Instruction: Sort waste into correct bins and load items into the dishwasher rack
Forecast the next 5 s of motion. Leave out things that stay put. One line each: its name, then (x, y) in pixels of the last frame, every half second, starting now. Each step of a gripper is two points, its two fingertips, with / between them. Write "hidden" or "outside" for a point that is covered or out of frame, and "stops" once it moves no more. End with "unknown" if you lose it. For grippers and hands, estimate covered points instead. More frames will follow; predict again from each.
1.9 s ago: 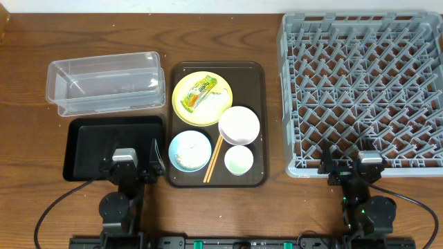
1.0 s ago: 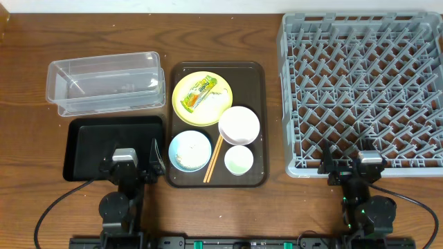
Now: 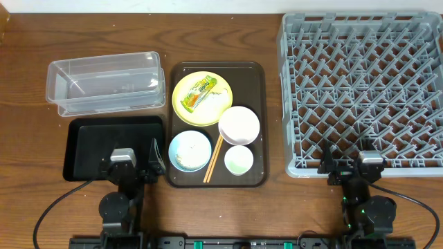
crumpled white napkin: (215, 101) (215, 101) (215, 101) (215, 101) (215, 101) (215, 101) (216, 99) (207, 91) (159, 58) hidden hidden
robot's left gripper: (119, 144)/(153, 140) (121, 149)/(153, 142) (129, 141)/(162, 133) (137, 115)/(168, 108) (178, 82)/(207, 89) (202, 100)/(222, 107) (207, 107)/(218, 111) (210, 105)/(211, 105) (154, 69)/(155, 69) (129, 74)/(147, 73) (173, 85)/(196, 92)
robot's right gripper: (326, 141)/(364, 140) (327, 140)/(366, 140) (329, 129)/(368, 131) (326, 126)/(365, 127) stops

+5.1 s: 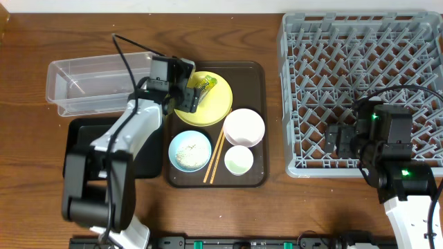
yellow-green snack wrapper: (199, 93) (200, 92) (199, 73) (146, 45) hidden (122, 84) stops
light blue bowl: (190, 151) (190, 151) (190, 151) (190, 151) (190, 151) (190, 151) (190, 151) (190, 151) (188, 148) (183, 142) (170, 135)
rice leftovers: (191, 154) (191, 154) (191, 154) (191, 154) (191, 154) (191, 154) (191, 154) (191, 154) (190, 151) (184, 145) (170, 141)
robot's left gripper: (174, 90)/(197, 97) (182, 101)/(202, 108) (192, 98)/(194, 99) (132, 73)/(135, 73) (107, 82)/(127, 73) (112, 85)/(130, 76) (161, 116)/(181, 113) (197, 137)/(216, 139) (204, 146)/(211, 147) (205, 148)/(206, 148) (177, 126)/(177, 125)

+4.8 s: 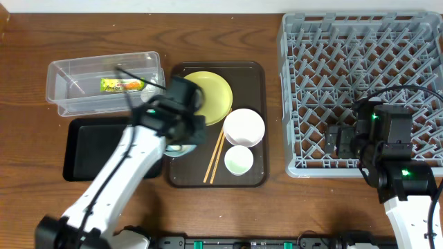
light blue bowl: (176, 136) (159, 132) (142, 128) (125, 124) (125, 125) (124, 125) (131, 124) (165, 131) (183, 142) (190, 147) (190, 147)
rice leftovers: (177, 140) (160, 142) (144, 145) (127, 148) stops
robot's left gripper: (195, 133)/(195, 133) (155, 121)/(155, 120) (134, 119)/(134, 118) (117, 114)/(117, 114) (117, 116)/(117, 115) (117, 115)/(117, 115) (120, 115)/(120, 115) (177, 129)/(177, 129) (207, 149)/(208, 149) (199, 145)/(215, 148) (218, 147)/(233, 152)

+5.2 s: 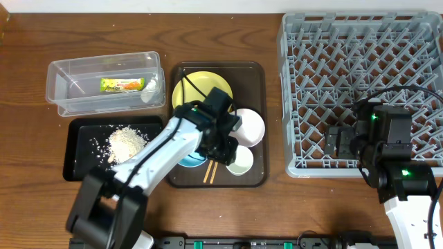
pale green-white cup: (239, 160) (233, 149) (230, 89) (248, 101) (250, 104) (248, 105) (253, 98) (306, 100) (365, 109) (371, 128) (368, 133)
robot's left gripper: (222, 157)/(234, 160) (221, 145)/(222, 145) (224, 93)/(224, 93) (242, 108)/(242, 107) (244, 110)/(244, 109) (243, 111)/(245, 106) (215, 119)/(226, 113) (165, 115)/(179, 109) (158, 117)/(173, 111) stops
robot's right gripper: (326, 130)/(364, 131) (326, 127)/(364, 128) (283, 117)/(305, 108) (255, 121)/(261, 98) (252, 119)/(253, 99) (252, 118)/(253, 103) (255, 107)/(262, 98) (293, 98)/(310, 95) (368, 107)/(390, 113) (366, 123)/(387, 130) (354, 127)/(384, 137)

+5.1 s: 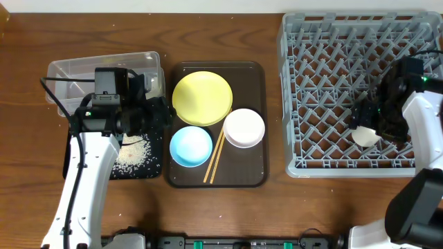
pale pink bowl: (244, 128) (244, 128) (244, 128) (244, 128) (254, 96) (272, 59) (317, 14) (323, 11) (316, 23) (308, 34) (304, 45)
robot's left gripper: (157, 118)/(174, 112) (146, 131)/(167, 123) stops
robot's right gripper: (351, 125)/(385, 137) (307, 87)/(335, 87) (249, 114)/(270, 105) (257, 125)/(260, 123) (260, 124)/(260, 124) (302, 43)/(302, 43) (353, 10)/(353, 10) (340, 13)/(340, 13) (333, 33)/(333, 33) (322, 46)/(323, 45) (301, 50)/(317, 46)

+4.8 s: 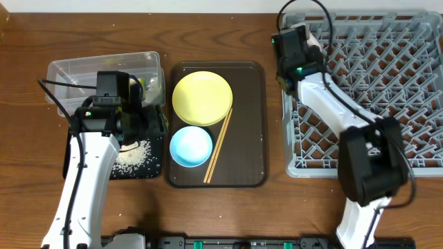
light blue bowl: (190, 147) (190, 147) (190, 147) (190, 147) (196, 147) (251, 92) (329, 19) (359, 20) (368, 23) (357, 28) (344, 41)
pale pink bowl: (305, 43) (303, 48) (301, 51) stops
robot's left gripper: (144, 130)/(166, 122) (143, 133)/(165, 125) (116, 147)/(139, 131) (107, 153)/(129, 134) stops
robot's right gripper: (306, 54)/(318, 51) (268, 72)/(286, 68) (220, 122)/(236, 115) (205, 141)/(216, 136) (212, 144)/(212, 144) (258, 82)/(258, 82) (385, 9)/(385, 9) (393, 24)/(393, 24) (382, 34)/(382, 34) (376, 34)/(376, 34) (351, 50)/(354, 49)

